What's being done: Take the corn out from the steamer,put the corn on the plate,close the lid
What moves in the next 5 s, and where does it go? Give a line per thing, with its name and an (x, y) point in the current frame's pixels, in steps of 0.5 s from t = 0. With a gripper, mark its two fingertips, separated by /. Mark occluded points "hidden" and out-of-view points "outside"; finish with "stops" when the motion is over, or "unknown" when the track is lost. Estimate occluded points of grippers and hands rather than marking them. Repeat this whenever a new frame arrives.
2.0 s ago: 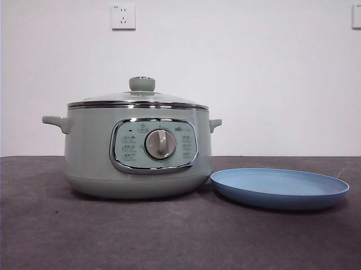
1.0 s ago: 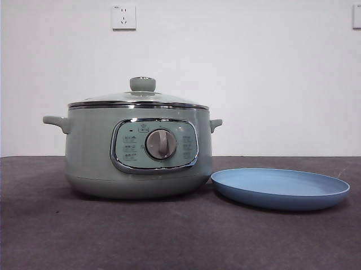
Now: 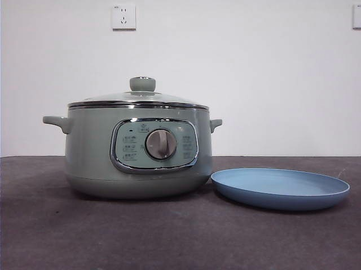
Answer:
glass lid with knob: (139, 98) (139, 98) (139, 98) (139, 98) (139, 98) (139, 98) (139, 98) (129, 71) (93, 1) hidden hidden
left gripper: outside outside (89, 16)/(116, 8) (128, 60)/(162, 46) (131, 86)/(162, 81) (133, 90)/(158, 90) (134, 91)/(157, 90) (130, 74)/(155, 73) outside outside outside
right gripper: outside outside outside outside outside outside outside outside (254, 0)/(296, 3) (170, 11)/(216, 50) (120, 74)/(169, 92)

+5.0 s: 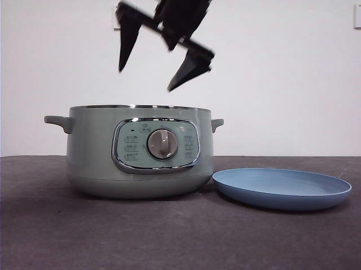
glass lid with knob: hidden hidden hidden hidden hidden hidden hidden (86, 3) (121, 37) (138, 75) (142, 92)
yellow corn cob: hidden hidden hidden (153, 43) (272, 30) (276, 166) (273, 182) stops
left gripper: outside outside outside outside outside outside outside outside (114, 20)/(142, 17) (131, 62)/(156, 59) (137, 82)/(160, 80)
right gripper: (120, 71)/(169, 91) (119, 124)/(166, 128) (121, 119)/(161, 120) (137, 46)/(163, 38) (252, 38)/(278, 24) (255, 165)/(277, 159) (252, 180)/(276, 175) (253, 104)/(306, 116) (283, 17)/(339, 39) outside outside

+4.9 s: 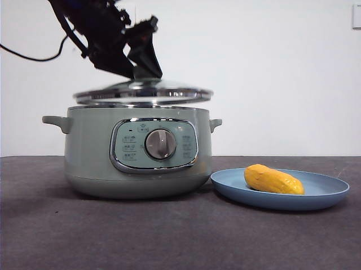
glass lid with knob: (143, 91) (140, 95) (139, 98) stops
left gripper: (138, 79)/(161, 77) (135, 87)/(158, 86) (135, 90)/(158, 89) (134, 90)/(157, 90) (133, 91)/(156, 90) (129, 90)/(160, 87) (112, 56)/(145, 48) (47, 20)/(81, 21) (2, 0)/(34, 5) outside outside

